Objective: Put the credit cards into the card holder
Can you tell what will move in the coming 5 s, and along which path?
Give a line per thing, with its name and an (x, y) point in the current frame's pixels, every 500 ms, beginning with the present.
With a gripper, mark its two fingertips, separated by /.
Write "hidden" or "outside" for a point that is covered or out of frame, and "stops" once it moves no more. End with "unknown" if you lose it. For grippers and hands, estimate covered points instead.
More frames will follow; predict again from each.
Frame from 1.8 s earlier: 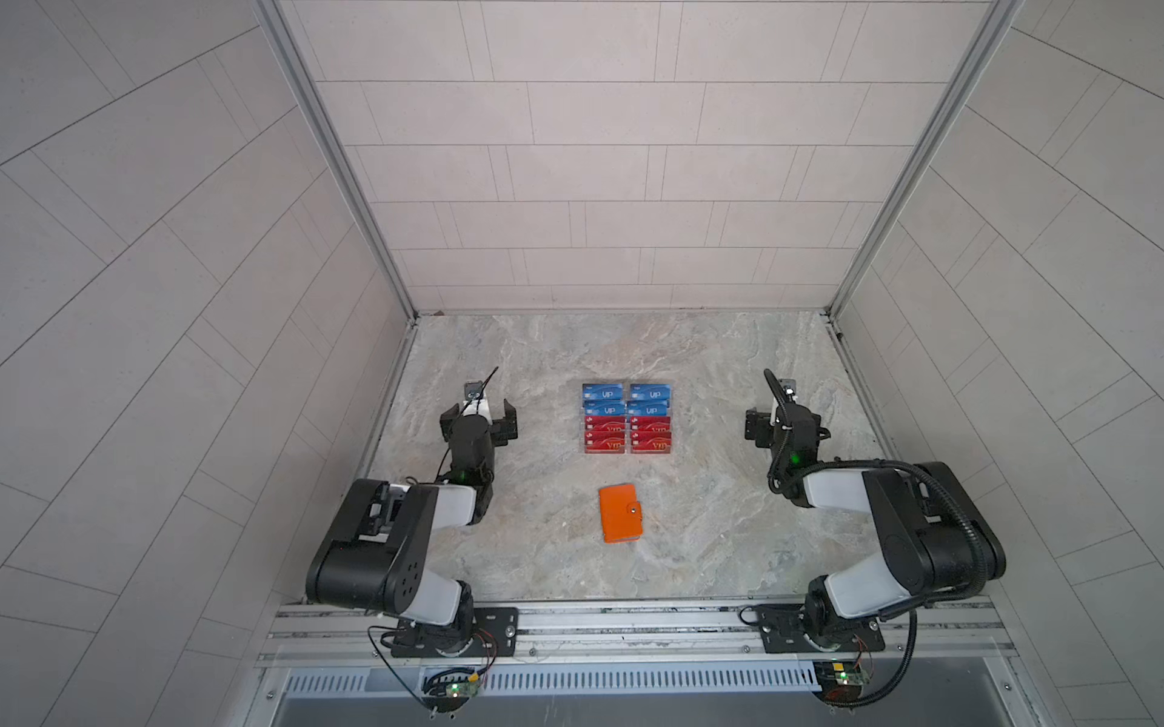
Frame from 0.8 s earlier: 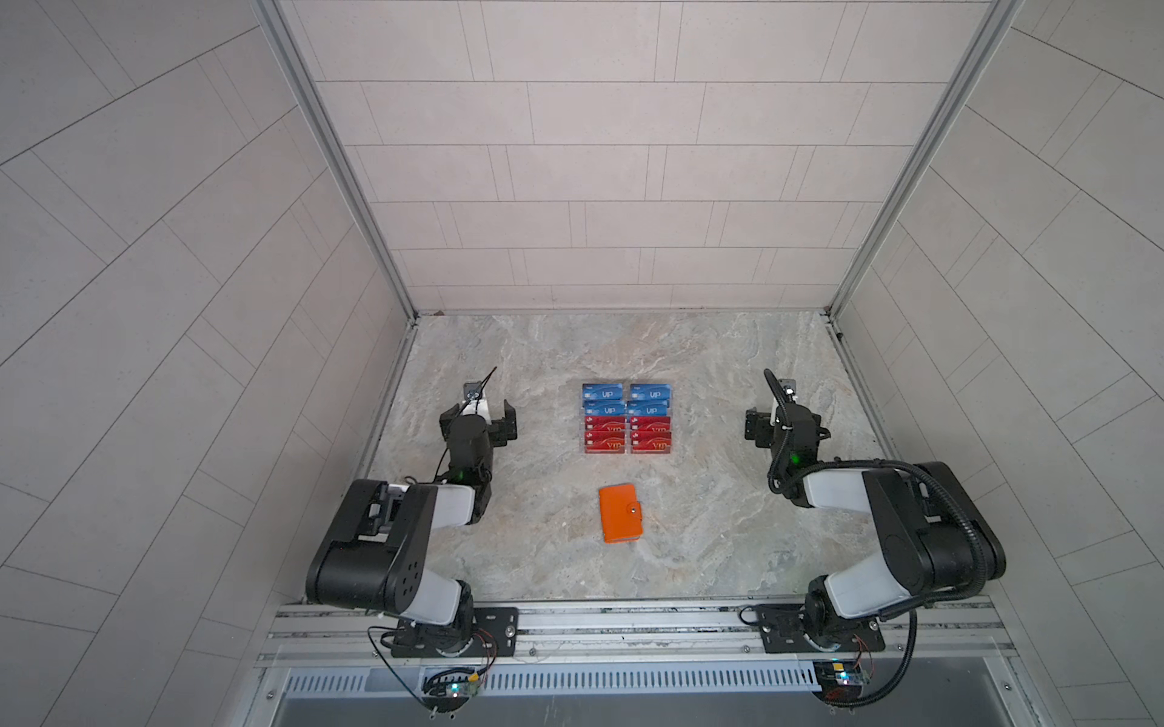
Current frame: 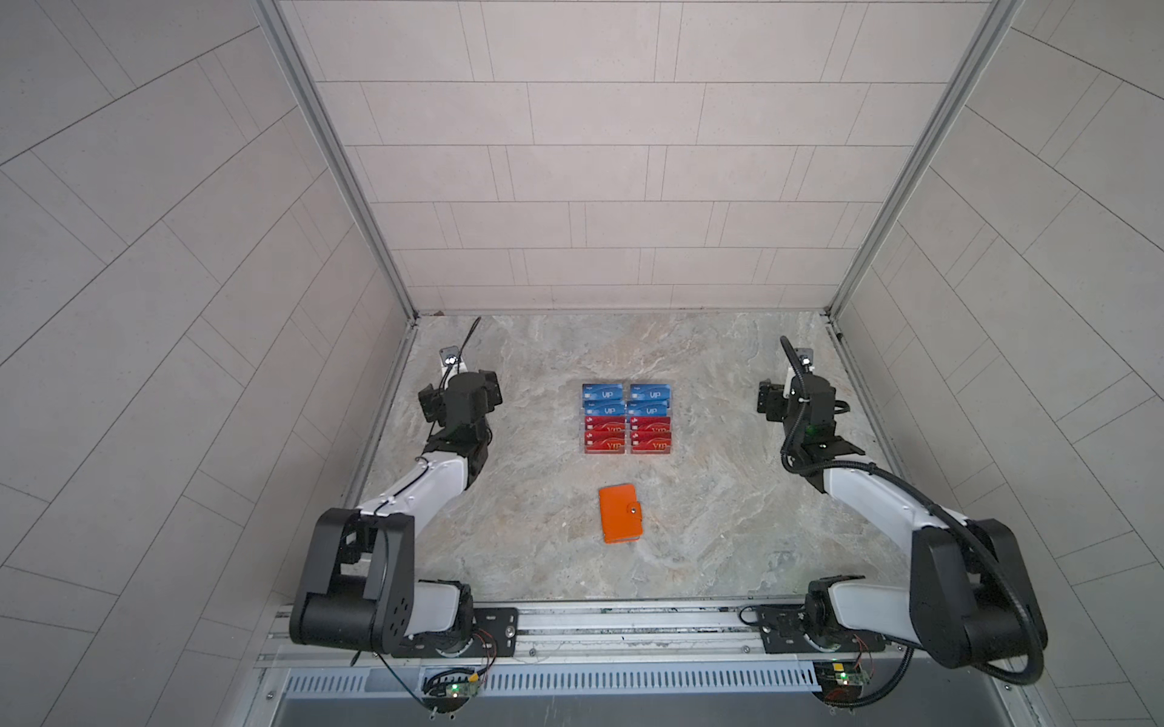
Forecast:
left gripper: (431, 385)/(484, 373) (507, 387)/(542, 383) (565, 467)/(569, 444) (591, 495)/(592, 475) (596, 498)/(599, 483) (599, 501)/(604, 487) (603, 506)/(608, 492) (607, 510)/(612, 497) stops
right gripper: (766, 383)/(829, 387) (713, 389)/(764, 385) (654, 468)/(665, 449) (632, 502)/(627, 481) (629, 511)/(622, 490) (634, 515)/(627, 492) (639, 518)/(633, 493) (645, 521)/(639, 494) (645, 524)/(640, 498) (638, 520)/(635, 494) (633, 514)/(629, 489)

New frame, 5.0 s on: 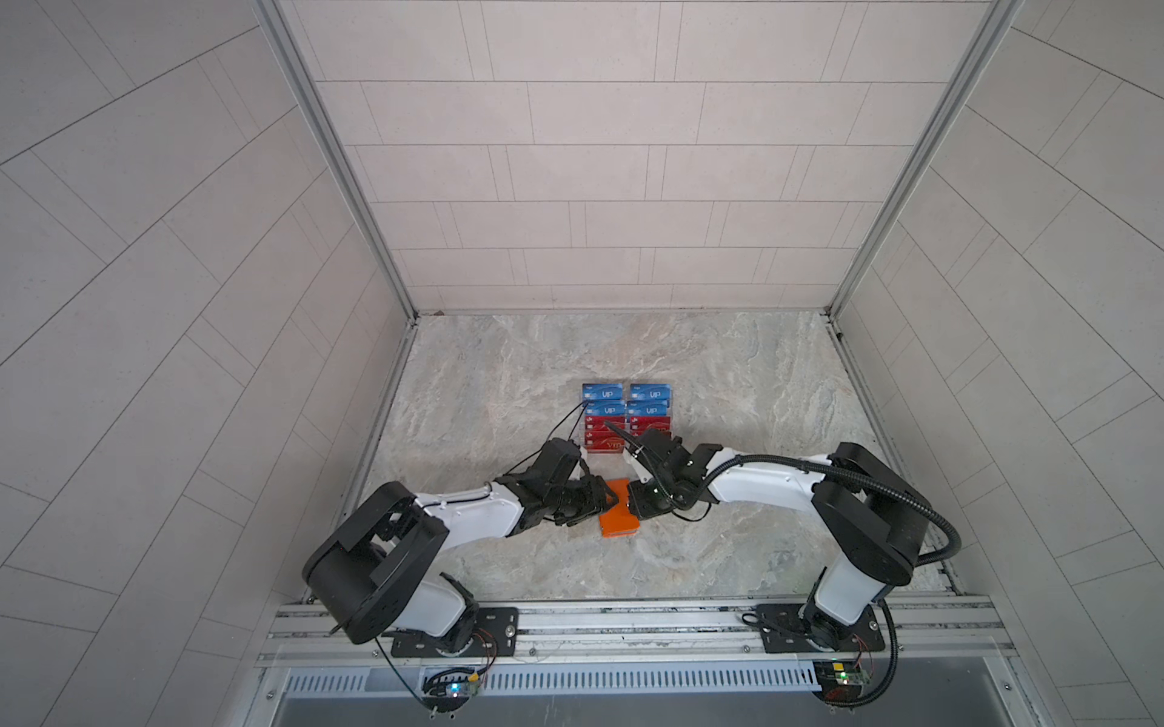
orange card holder: (618, 507) (620, 507) (620, 505) (619, 495) (619, 487) (620, 486) (620, 487) (620, 486) (624, 483) (630, 480) (637, 476)
left gripper: (609, 511)/(618, 500) (611, 509)/(620, 500) (614, 506)/(620, 500) (615, 497)/(619, 491) (615, 490)/(618, 484) (615, 489)/(618, 483) (615, 489)/(618, 483) (615, 487)/(620, 482) (619, 484)/(624, 479) (624, 480)/(627, 477) (630, 476)/(634, 472)
right gripper: (633, 514)/(629, 489) (633, 514)/(629, 489) (634, 512)/(631, 488) (633, 492)/(628, 474) (629, 487)/(622, 473) (628, 493)/(621, 475) (629, 495)/(622, 471) (632, 495)/(626, 473) (643, 487)/(639, 476) (652, 482)/(650, 475) (656, 477)/(654, 469)

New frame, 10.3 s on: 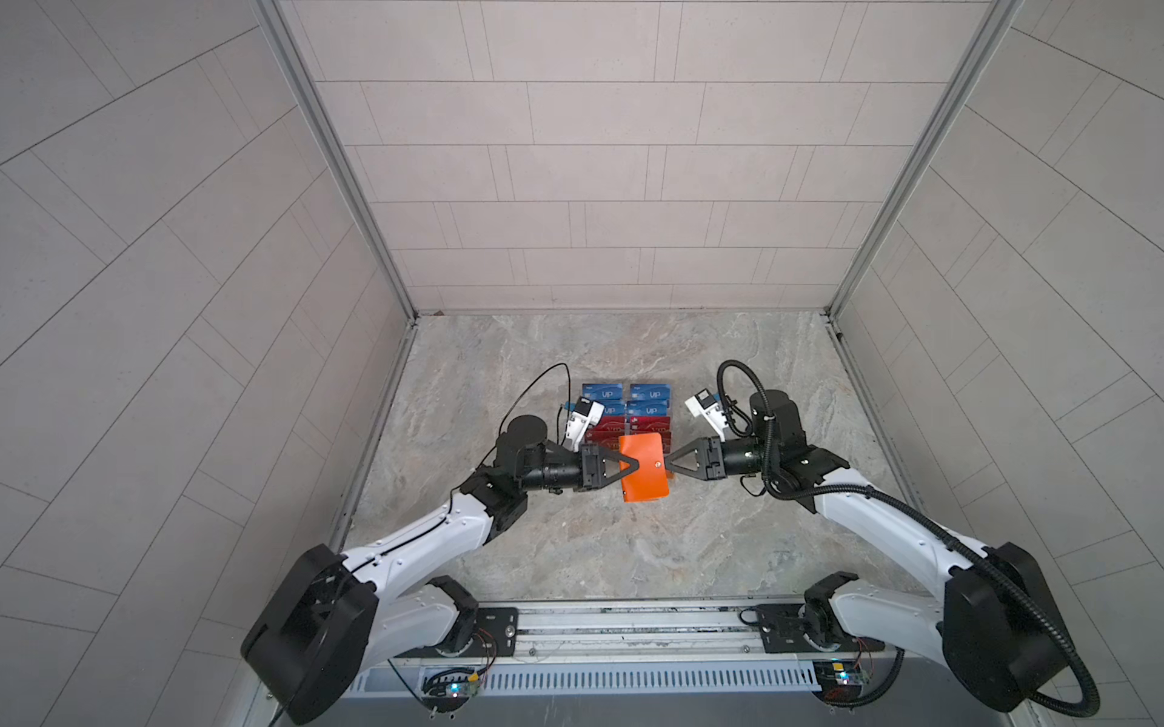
orange card holder: (644, 467) (644, 467) (644, 469) (647, 469) (649, 468) (645, 465) (637, 462) (629, 459) (623, 463) (618, 473) (614, 486)
left gripper: (637, 467)/(640, 463) (637, 467)/(640, 463) (637, 469)/(640, 465) (640, 469)/(644, 465) (642, 468)/(646, 464) (640, 468)/(643, 465) (635, 470)/(639, 466) (631, 472)/(635, 468) (620, 476)/(623, 472) (604, 481)/(607, 477) (592, 490)/(596, 486)
right gripper: (667, 465)/(664, 460) (669, 465)/(666, 460) (669, 467)/(666, 460) (672, 472)/(668, 461) (673, 475)/(669, 461) (667, 474)/(664, 459) (658, 469)/(655, 458) (649, 465)/(646, 457) (642, 467)/(638, 461) (637, 473)/(632, 468) (635, 478)/(630, 475)

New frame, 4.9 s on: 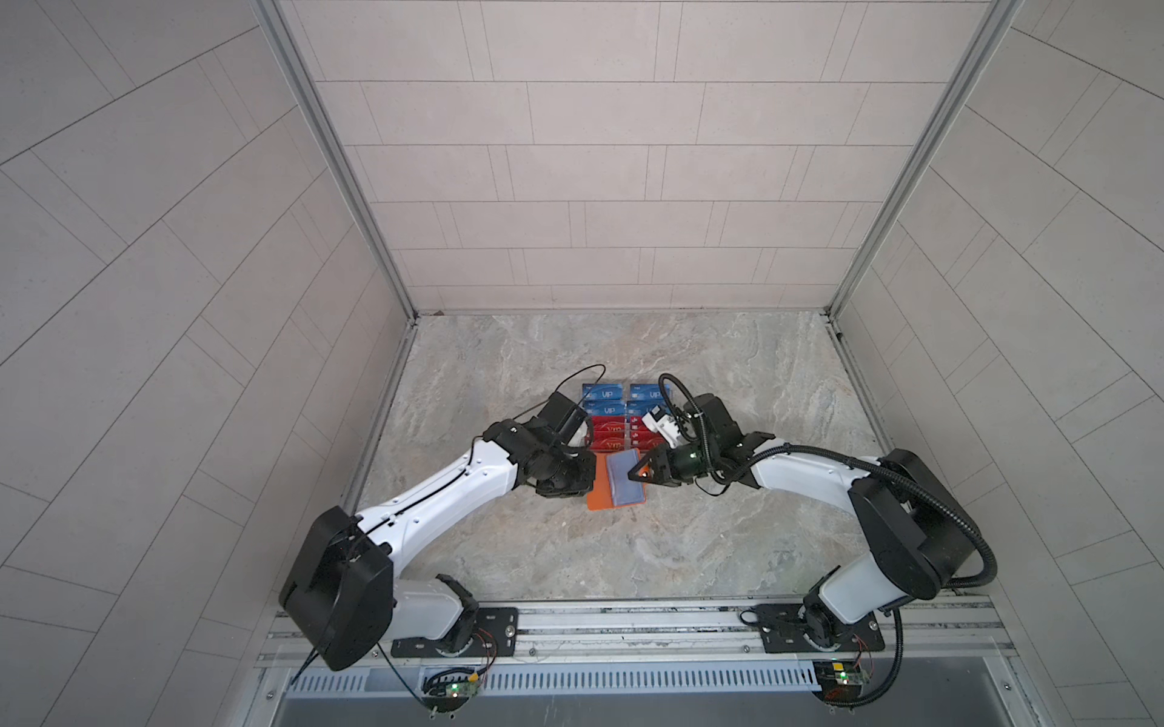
orange card holder: (615, 480) (613, 504) (609, 506) stops
left gripper: (591, 485)/(595, 482) (594, 504)/(598, 500) (587, 508)/(591, 502) (570, 518)/(571, 503) (575, 508)/(580, 494) (580, 498)/(589, 484) (581, 500)/(592, 488) (577, 509)/(590, 498) stops
right gripper: (633, 478)/(628, 474) (635, 484)/(631, 481) (607, 502)/(604, 498) (613, 504)/(609, 500) (605, 506)/(601, 502) (596, 508)/(593, 504) (593, 509)/(589, 505) (597, 506)/(593, 502) (609, 504)/(605, 498) (626, 509)/(621, 503) (636, 515)/(631, 508)

